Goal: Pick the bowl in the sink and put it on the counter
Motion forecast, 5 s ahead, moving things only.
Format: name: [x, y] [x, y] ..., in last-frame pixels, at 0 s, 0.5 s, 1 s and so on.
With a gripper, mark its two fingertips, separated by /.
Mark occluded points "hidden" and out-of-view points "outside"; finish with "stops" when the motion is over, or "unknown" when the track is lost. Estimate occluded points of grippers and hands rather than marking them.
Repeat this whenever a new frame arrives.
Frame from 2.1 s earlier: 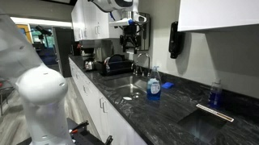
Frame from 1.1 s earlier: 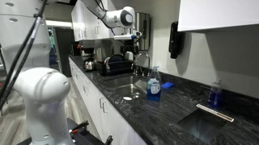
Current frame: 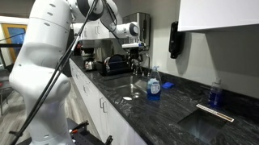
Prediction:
gripper: [139, 67]/[130, 67] [139, 67]/[130, 67] [134, 73]/[127, 71] [131, 79]/[126, 76] [129, 85]/[124, 82] [128, 91]/[124, 88] [128, 92]/[124, 88] [129, 93]/[125, 89] [129, 95]/[125, 91] [127, 99]/[124, 95] [126, 100]/[124, 96]

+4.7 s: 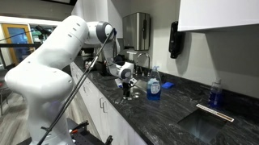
white bowl: [127, 101] [127, 101] [128, 100] [129, 99] [130, 96] [131, 87] [133, 86] [134, 87] [139, 89] [139, 92] [142, 93]
gripper: [127, 100]/[124, 95] [126, 101]/[124, 97] [126, 100]/[125, 99] [127, 97]/[127, 96] [129, 94]/[129, 93] [130, 86]/[130, 85] [132, 85]/[132, 85] [132, 86]/[132, 86] [137, 89]/[137, 89] [137, 92]/[136, 92] [141, 91]/[141, 90]

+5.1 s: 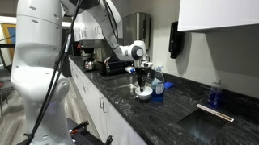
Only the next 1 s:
white bowl: [144, 93] [144, 96] [145, 99]
gripper: [142, 91]/[142, 91] [143, 94]/[142, 93] [143, 97]/[142, 97]

